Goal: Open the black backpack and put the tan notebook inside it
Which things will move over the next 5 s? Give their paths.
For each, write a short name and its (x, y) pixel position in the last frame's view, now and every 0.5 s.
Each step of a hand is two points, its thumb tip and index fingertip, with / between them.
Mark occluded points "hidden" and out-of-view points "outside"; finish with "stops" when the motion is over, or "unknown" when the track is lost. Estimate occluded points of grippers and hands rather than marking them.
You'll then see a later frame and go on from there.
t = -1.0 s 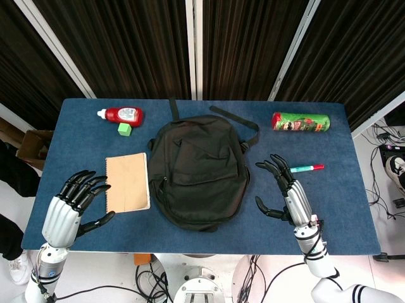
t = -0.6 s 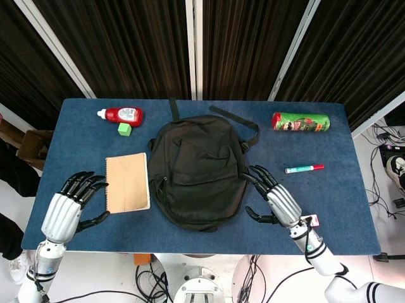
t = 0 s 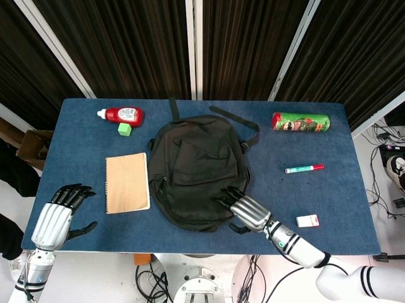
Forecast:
tan spiral notebook: (128, 183) (128, 183) (128, 183) (128, 183) (128, 183) (128, 183) (128, 182) (129, 182) (136, 174) stops
left robot hand: (97, 223)/(96, 193) (94, 223)/(93, 193) (94, 222)/(92, 193) (99, 224)/(101, 195) (102, 224)/(105, 195) (106, 222)/(112, 194) (109, 209)/(113, 182) (111, 203)/(115, 179) (124, 201)/(130, 175) (127, 192)/(130, 175) (127, 190)/(129, 181)
right robot hand: (230, 225)/(215, 199) (216, 219)/(201, 195) (207, 205)/(205, 188) (209, 197)/(207, 184) (209, 195)/(207, 182) (216, 176)/(215, 158) (216, 172)/(215, 153) (214, 173)/(211, 153) (216, 170)/(213, 150) stops

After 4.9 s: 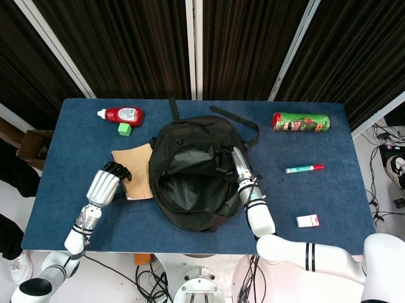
tan spiral notebook: (136, 172) (129, 174) (121, 185) (139, 200) (169, 209) (190, 209) (197, 188) (195, 176) (193, 178) (191, 180) hidden
left robot hand: (128, 190)/(130, 179) (120, 192)/(120, 188) (106, 205)/(103, 202) (122, 222)/(123, 219) (146, 230)/(148, 228) (172, 226)/(174, 224) (187, 198)/(189, 194) (186, 183)/(189, 175) (175, 191)/(181, 172) (130, 198)/(130, 175) (83, 198)/(77, 171)
right robot hand: (216, 169)/(214, 150) (216, 167)/(215, 148) (212, 164)/(211, 145) (208, 160)/(207, 141) (204, 157)/(203, 138) (200, 157)/(198, 139) (195, 162)/(193, 144) (195, 166)/(193, 148) (198, 164)/(195, 147) (198, 190)/(192, 159) (225, 208)/(218, 164)

